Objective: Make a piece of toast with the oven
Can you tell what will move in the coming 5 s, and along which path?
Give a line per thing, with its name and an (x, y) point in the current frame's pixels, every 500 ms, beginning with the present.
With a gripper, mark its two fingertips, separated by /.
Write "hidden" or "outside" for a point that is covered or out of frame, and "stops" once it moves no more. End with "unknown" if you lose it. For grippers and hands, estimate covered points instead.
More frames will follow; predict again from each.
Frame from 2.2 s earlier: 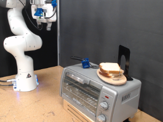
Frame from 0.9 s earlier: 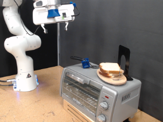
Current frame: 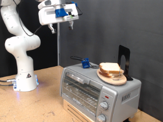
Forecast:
glass toaster oven door: (80, 91) (80, 91) (80, 91) (80, 91) (80, 91) (79, 91) (78, 92) (75, 95) (73, 97) (72, 98) (72, 98)
gripper: (55, 33)/(70, 30) (57, 47)/(72, 45) (57, 58)/(72, 56) (58, 60)/(72, 56) (58, 69)/(73, 65) (58, 79)/(73, 76) (53, 81)/(69, 77) (47, 83)/(63, 81) (42, 86)/(58, 84) (39, 89)/(56, 87) (40, 92)/(58, 90)

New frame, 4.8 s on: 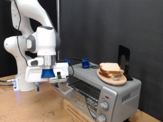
glass toaster oven door: (72, 98) (71, 99) (71, 99) (70, 101) (67, 103) (65, 108) (64, 111) (63, 113) (63, 116) stops
gripper: (39, 91)/(56, 89) (42, 95)/(60, 93) (43, 95)/(61, 93) (38, 97)/(56, 95) (33, 99)/(51, 98) (30, 105)/(49, 104) (28, 111)/(46, 111) (31, 119)/(49, 120) (33, 121)/(51, 121) (28, 109)/(47, 107) (34, 103)/(51, 98)

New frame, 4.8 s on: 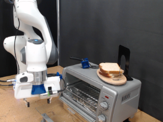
gripper: (29, 106)/(47, 103) (39, 91)/(54, 82) (39, 72)/(53, 62) (42, 66)/(54, 55) (56, 53)/(65, 43) (60, 49)/(67, 40) (66, 40)/(71, 33) (72, 42)/(76, 37) (75, 41)/(79, 36) (76, 44)/(77, 40) (77, 48)/(78, 45)

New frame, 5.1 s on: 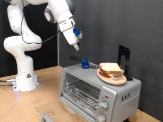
metal spatula with blue grip block: (88, 63) (88, 63) (88, 63) (88, 63) (88, 63) (88, 63) (88, 63) (88, 56) (87, 55) (77, 52) (72, 52)
gripper: (78, 50)/(79, 46) (80, 56)/(81, 53) (82, 62)/(83, 58) (84, 64)/(85, 60) (85, 65)/(85, 61) (86, 66)/(86, 62) (86, 65)/(87, 63) (86, 59)/(87, 56) (85, 58)/(86, 55) (75, 53)/(77, 51) (66, 55)/(69, 52)

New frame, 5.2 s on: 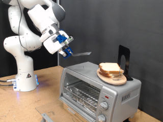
metal spatula with blue grip block: (70, 53) (65, 55) (62, 58) (63, 55) (67, 55) (71, 56) (75, 58) (78, 58) (79, 57) stops
gripper: (66, 55)/(69, 53) (61, 58)/(64, 55) (58, 60)/(61, 57) (58, 56)/(61, 54) (63, 57)/(66, 55) (68, 58)/(70, 55) (71, 60)/(74, 57) (74, 60)/(77, 57) (75, 58)/(78, 56) stops

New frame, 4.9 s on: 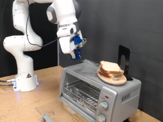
metal spatula with blue grip block: (79, 56) (81, 58) (85, 59) (87, 62) (90, 64) (91, 65) (92, 64) (94, 64) (96, 65) (95, 64) (94, 64)
gripper: (75, 58)/(77, 55) (77, 60)/(80, 57) (80, 61)/(83, 58) (84, 63)/(86, 60) (86, 67)/(88, 64) (88, 67)/(90, 64) (89, 67)/(91, 64) (90, 67)/(92, 64) (93, 68)/(94, 65) (91, 67)/(93, 64) (89, 67)/(91, 64)

